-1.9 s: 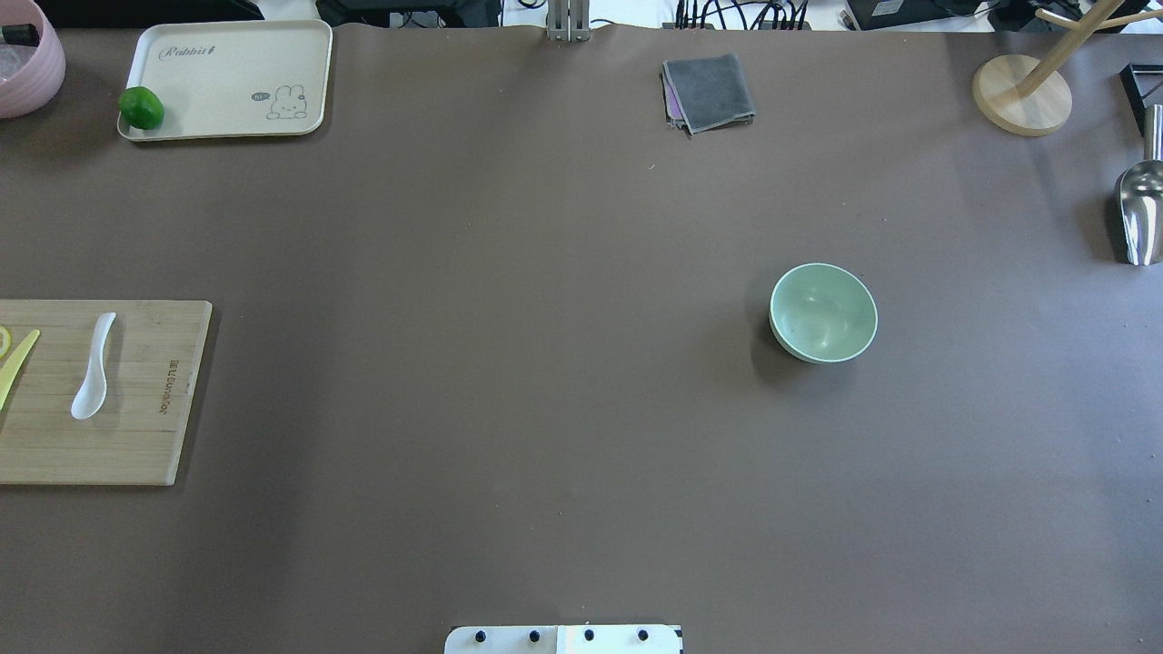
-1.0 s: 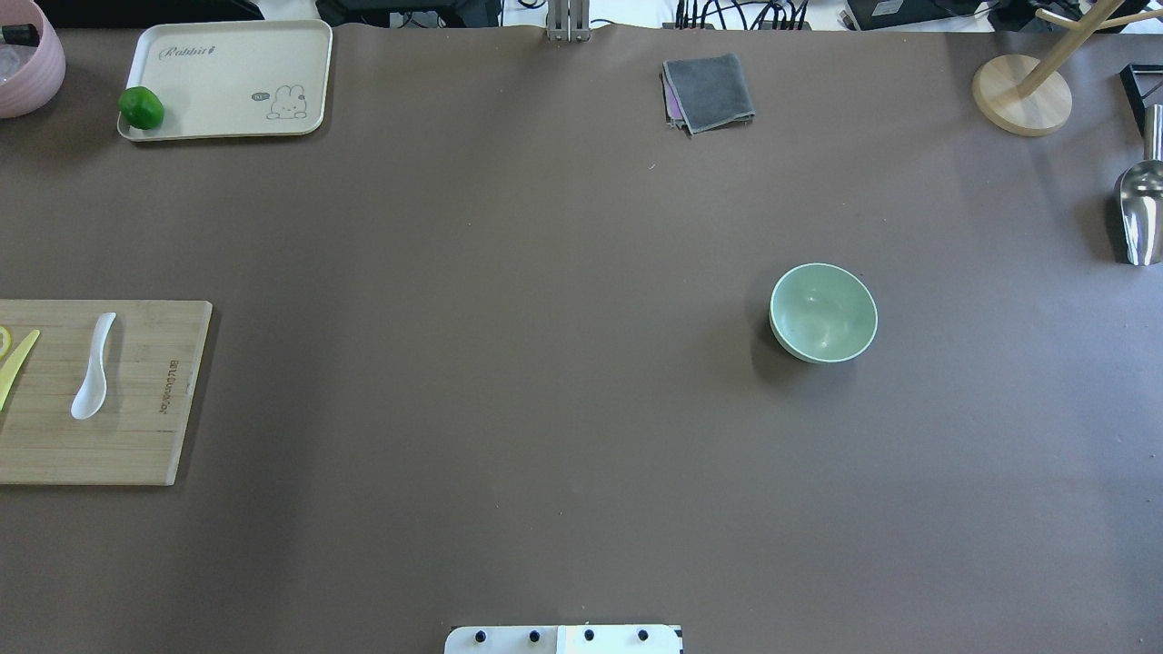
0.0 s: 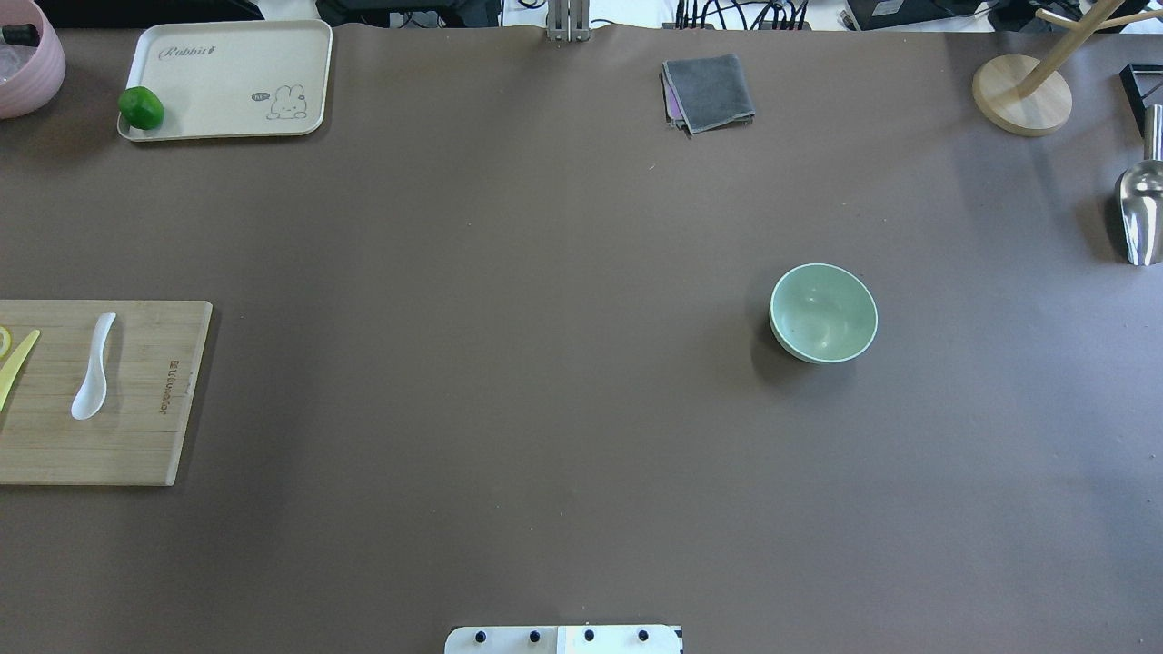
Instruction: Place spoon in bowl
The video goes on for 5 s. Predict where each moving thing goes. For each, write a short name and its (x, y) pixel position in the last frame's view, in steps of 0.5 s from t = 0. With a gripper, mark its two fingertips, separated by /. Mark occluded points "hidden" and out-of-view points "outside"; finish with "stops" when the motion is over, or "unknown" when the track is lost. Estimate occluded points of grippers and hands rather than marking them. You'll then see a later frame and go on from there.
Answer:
light green bowl: (823, 312) (823, 312) (818, 312) (751, 312) (617, 334) (540, 352) stops
robot's left gripper: outside outside outside outside outside outside outside outside (29, 332)/(95, 321) (65, 342)/(120, 335) (89, 344)/(126, 339)
robot's right gripper: (1098, 247)/outside (877, 305)/(941, 323) (837, 335)/(884, 348) (800, 336)/(803, 337) (659, 352)/(662, 354) (580, 369)/(585, 371) (570, 309)/(624, 333) (741, 211)/(820, 230) (1017, 150)/(1101, 160) (1161, 157)/outside outside

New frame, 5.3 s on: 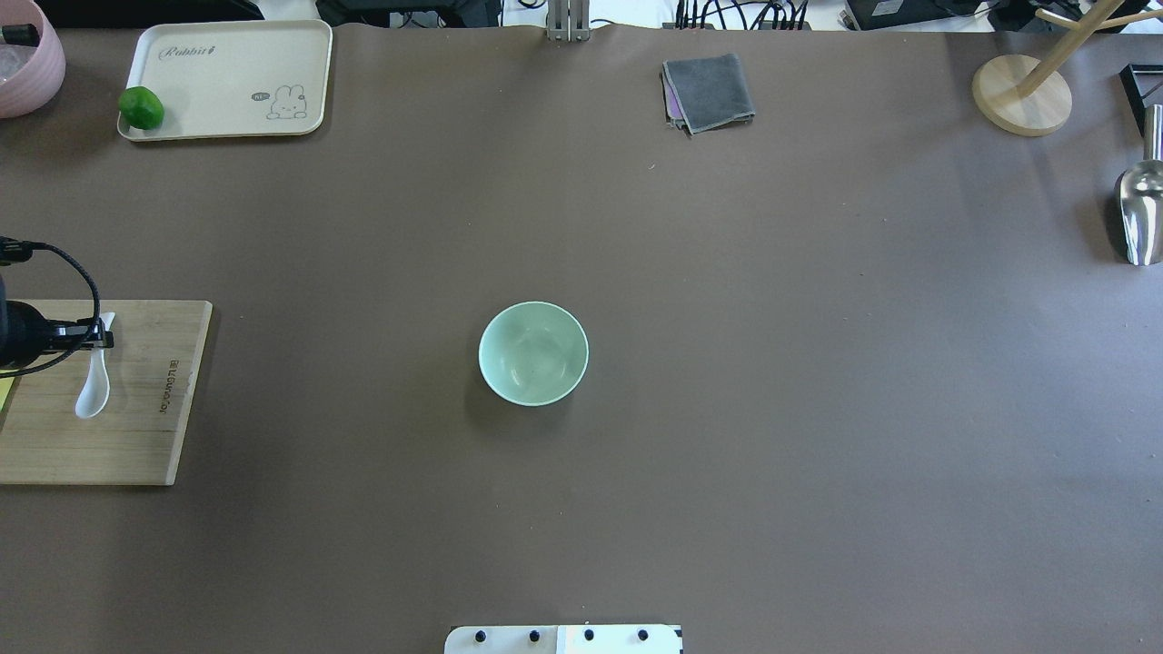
white ceramic spoon: (96, 371) (145, 343) (284, 296) (487, 299) (525, 326) (526, 337) stops
robot's left gripper: (100, 344)/(119, 341) (135, 325)/(147, 323) (298, 259)/(308, 254) (475, 272)/(486, 265) (513, 308)/(524, 301) (488, 322)/(546, 291) (368, 319)/(438, 304) (93, 265)/(169, 275) outside outside outside

